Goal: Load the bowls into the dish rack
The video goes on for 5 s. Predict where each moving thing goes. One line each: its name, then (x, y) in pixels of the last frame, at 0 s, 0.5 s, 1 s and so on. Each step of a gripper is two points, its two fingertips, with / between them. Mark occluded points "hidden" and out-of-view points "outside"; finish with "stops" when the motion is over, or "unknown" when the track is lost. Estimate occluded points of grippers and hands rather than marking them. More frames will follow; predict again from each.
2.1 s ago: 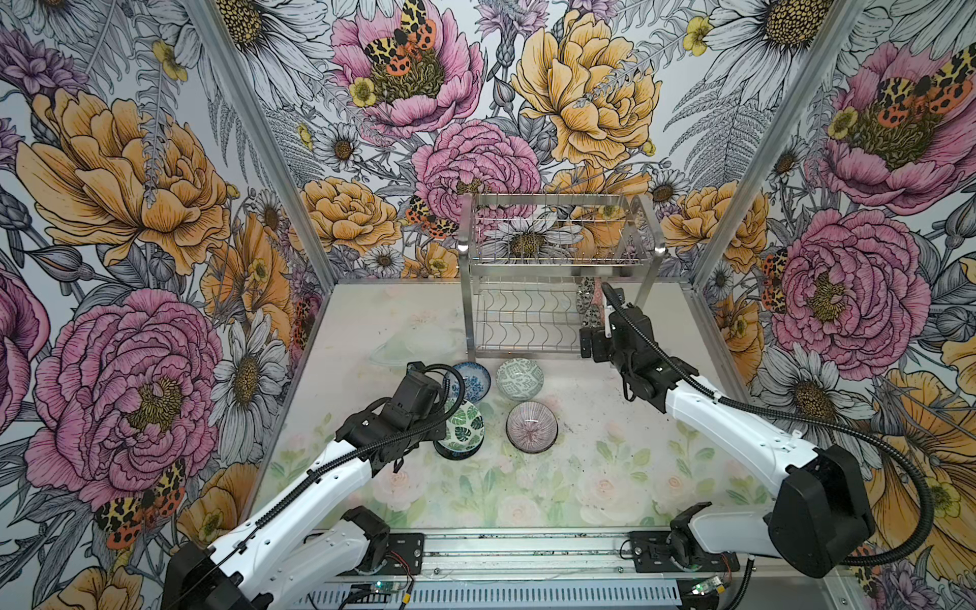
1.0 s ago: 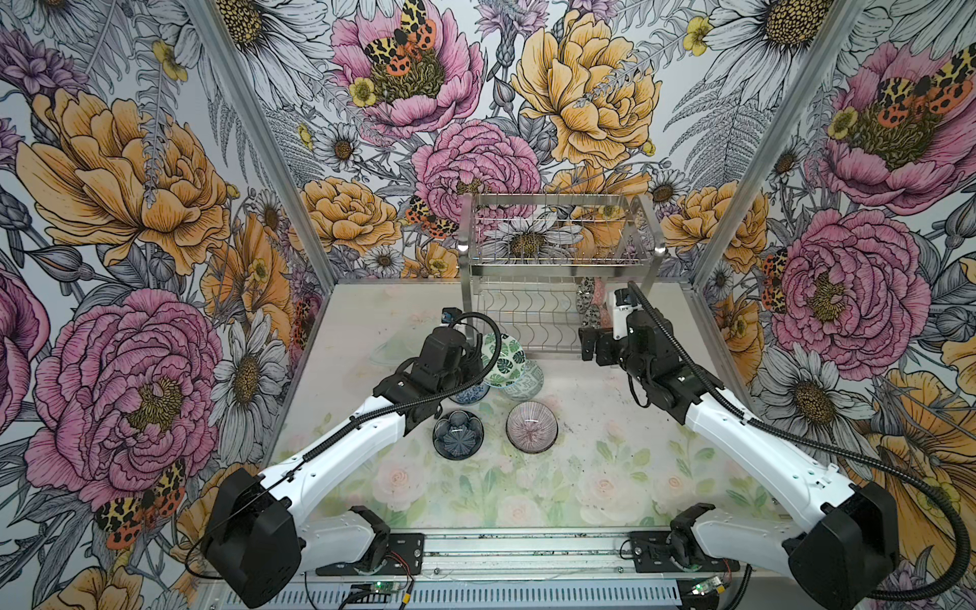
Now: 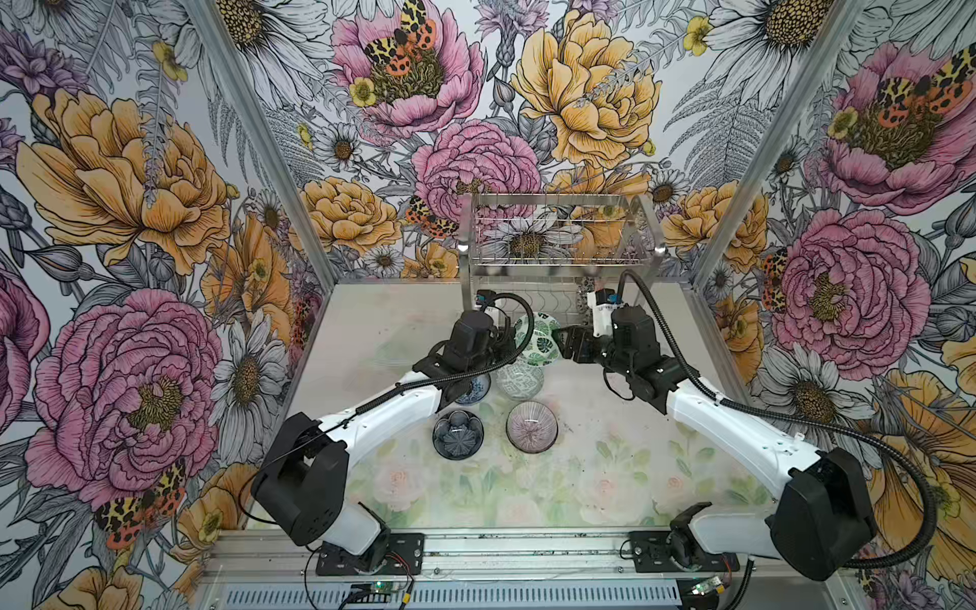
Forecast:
green leaf-patterned bowl: (537, 339) (539, 338) (541, 337) (545, 337) (563, 333) (570, 325) hidden hidden hidden hidden (574, 295)
robot's left gripper: (514, 331)/(516, 331) (517, 329)/(519, 329) (517, 327)/(519, 327) (501, 324)/(532, 327) (459, 324)/(499, 328) (422, 341)/(463, 340) (414, 342)/(456, 340) (410, 343)/(452, 341) stops
robot's right gripper: (553, 333)/(577, 334) (555, 332)/(563, 333) (559, 333)/(560, 333) (561, 335)/(562, 335) (588, 327)/(590, 327) (591, 319)/(593, 319) (589, 310)/(591, 309) (585, 302)/(587, 302) (584, 295)/(586, 294) (580, 287)/(581, 287) (575, 280)/(576, 279)

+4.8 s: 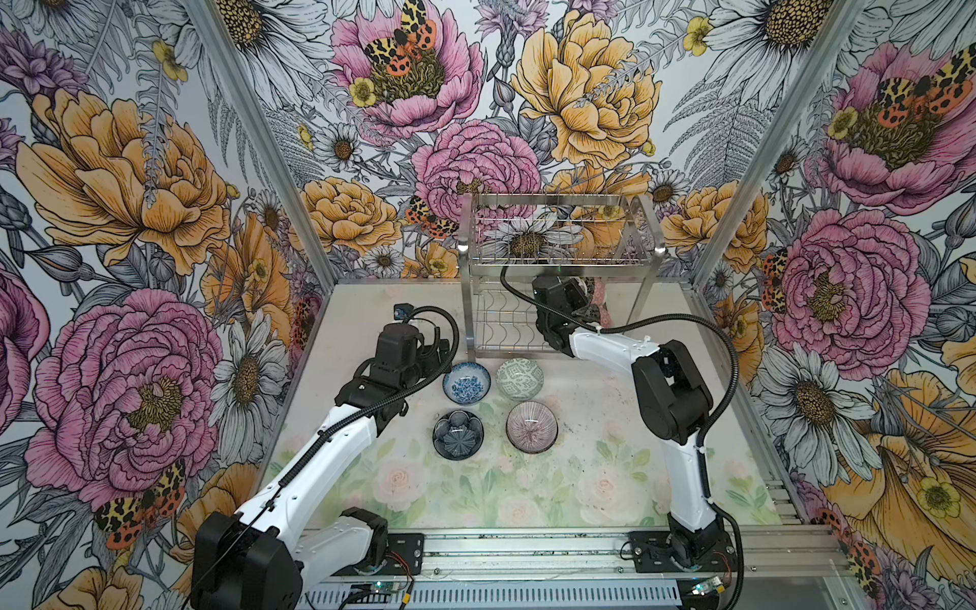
robot's left gripper: (406, 347)/(447, 344) (406, 347)/(447, 344) (405, 347)/(446, 344) (406, 348)/(447, 345) (406, 349)/(447, 345) (406, 350)/(447, 346) (406, 350)/(447, 346) (409, 349)/(450, 346) (427, 361)/(468, 363) (476, 389)/(513, 405) (508, 410)/(527, 422)
robot's right gripper: (576, 282)/(577, 281) (572, 279)/(573, 278) (570, 275)/(571, 274) (569, 278)/(570, 277) (569, 279)/(570, 279) (566, 283)/(571, 280) (564, 289)/(580, 279) (557, 306)/(589, 289) (557, 329)/(594, 312) (584, 317)/(626, 311) (584, 319)/(625, 315)

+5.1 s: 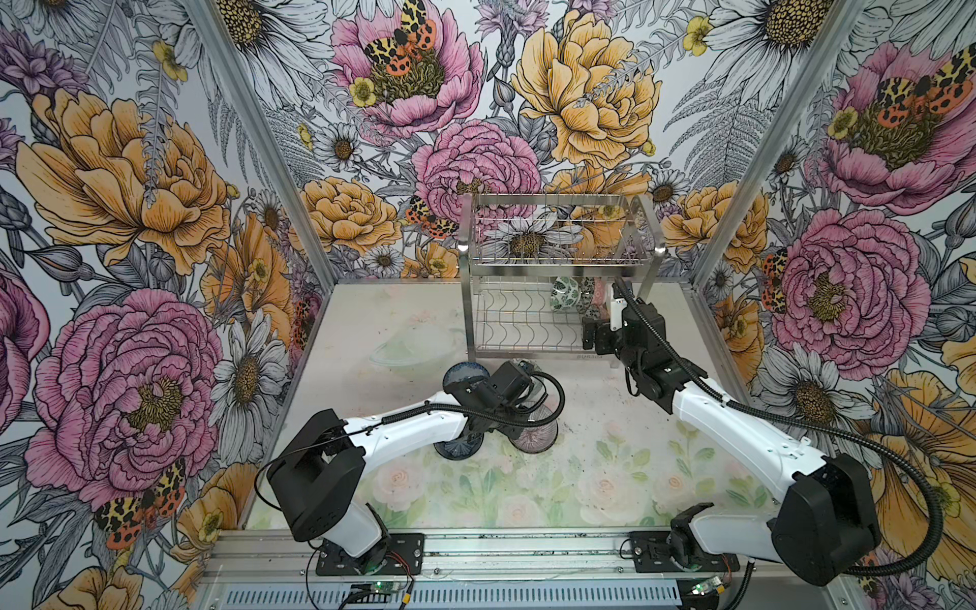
pink striped bowl: (531, 425) (533, 427) (533, 425) (528, 413) (522, 373) (519, 333) (527, 331) (530, 329) (534, 330) (543, 326) (552, 320)
robot's left gripper: (509, 412)/(526, 422) (511, 414)/(521, 419) (514, 411)/(516, 412) (508, 405)/(510, 406) (494, 363)/(496, 364) (491, 330)/(493, 330) (504, 332)/(506, 332) (505, 327)/(507, 327) (512, 327)/(514, 327) (469, 320)/(510, 324) (423, 328)/(465, 328)
robot's right gripper: (584, 320)/(625, 315) (585, 319)/(625, 315) (585, 320)/(625, 315) (585, 320)/(625, 316) (582, 326)/(622, 321) (551, 317)/(590, 309) (535, 325)/(566, 321) (539, 324)/(553, 323) (553, 326)/(555, 326) (564, 323)/(566, 322) (571, 315)/(574, 314)

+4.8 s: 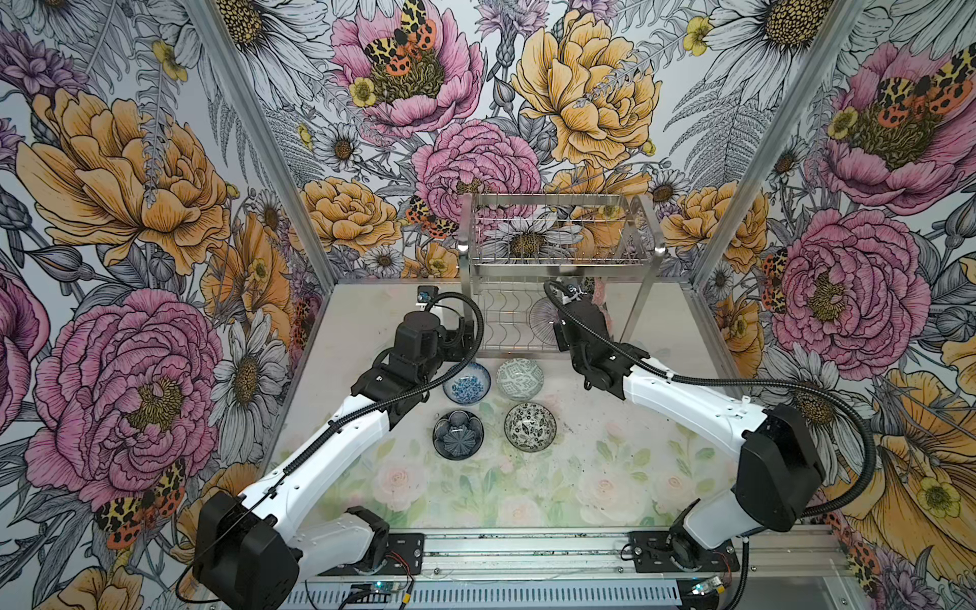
robot's left gripper: (431, 322)/(474, 324) (418, 329)/(461, 329) (420, 335)/(461, 335) (420, 335)/(462, 336) (420, 335)/(462, 336) (420, 336)/(462, 336) (419, 338)/(461, 338) (419, 341)/(460, 342) (418, 341)/(460, 341) (417, 345)/(457, 343) (415, 371)/(452, 365)
robot's right gripper: (574, 313)/(576, 312) (572, 316)/(574, 315) (578, 310)/(580, 309) (583, 308)/(585, 307) (580, 309)/(582, 307) (582, 309)/(583, 308) (581, 310)/(583, 309) (575, 313)/(580, 310) (565, 316)/(586, 301) (552, 318)/(586, 300) (547, 328)/(585, 311)

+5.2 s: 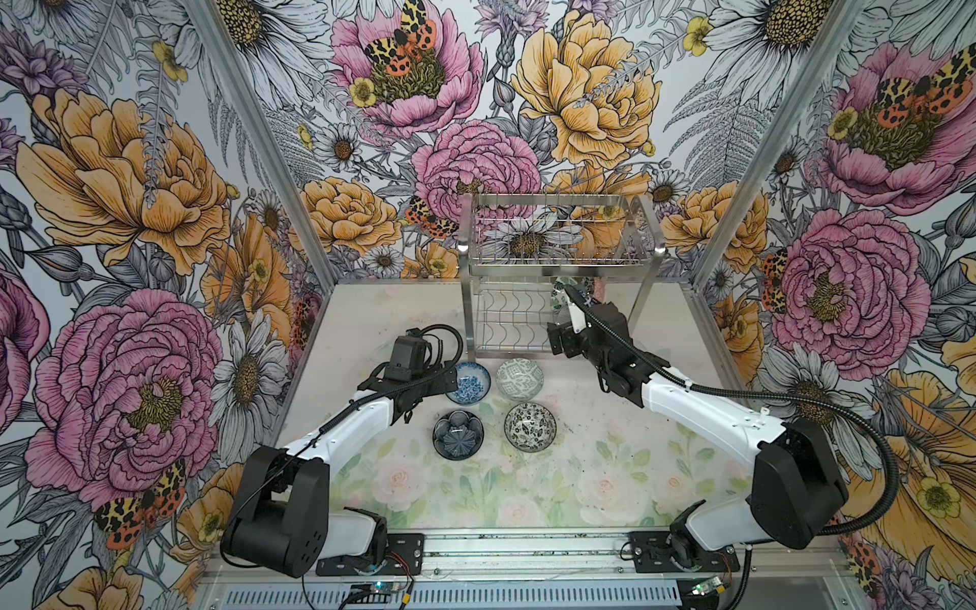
blue and white floral bowl: (467, 381) (467, 381) (466, 381) (465, 380) (476, 374) (489, 367) (502, 358) (513, 343) (523, 336) (529, 343) (531, 348)
robot's left gripper: (420, 379)/(456, 373) (426, 387)/(456, 380) (437, 387)/(452, 384) (445, 383)/(448, 382) (436, 377)/(439, 376) (447, 349)/(450, 350) (479, 353)/(482, 354) (492, 334)/(495, 335) (498, 329)/(501, 329) (501, 335)/(504, 336) (434, 322)/(478, 325)
robot's right gripper: (549, 324)/(588, 311) (550, 323)/(589, 311) (553, 322)/(592, 311) (566, 316)/(607, 306) (569, 320)/(611, 311) (565, 325)/(606, 317) (558, 334)/(597, 327) (542, 347)/(574, 341) (528, 345)/(542, 344) (540, 339)/(542, 339) (554, 338)/(557, 337)

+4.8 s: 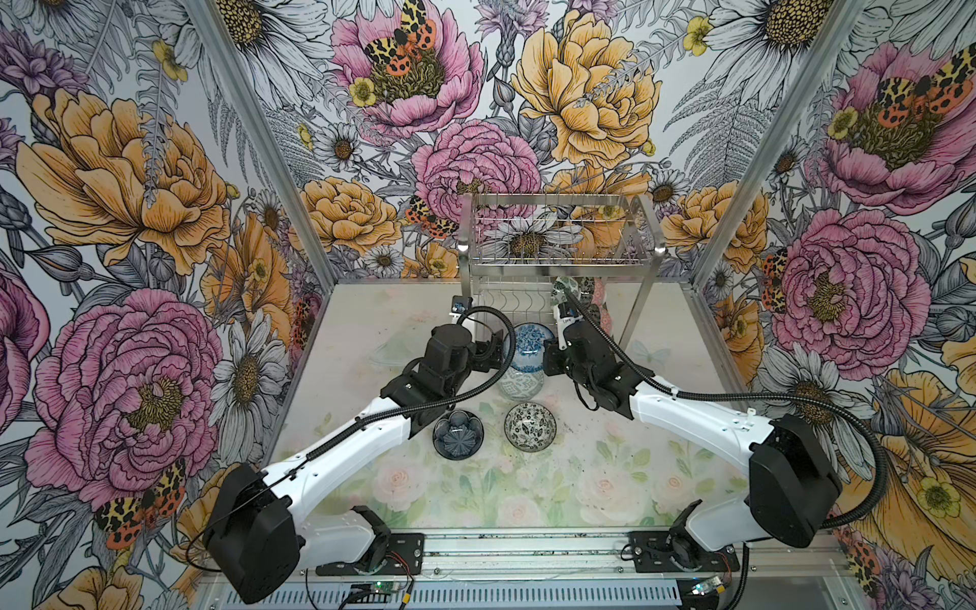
robot's left gripper: (459, 326)/(501, 332) (418, 334)/(461, 335) (412, 338)/(454, 338) stops
robot's right gripper: (546, 342)/(549, 342) (554, 329)/(556, 328) (548, 308)/(550, 307) (542, 291)/(544, 290) (548, 281)/(550, 280) (548, 278)/(550, 277) (552, 277)/(553, 276) (552, 279)/(554, 278) (548, 282)/(552, 280) (543, 286)/(549, 282) (542, 290)/(551, 284)

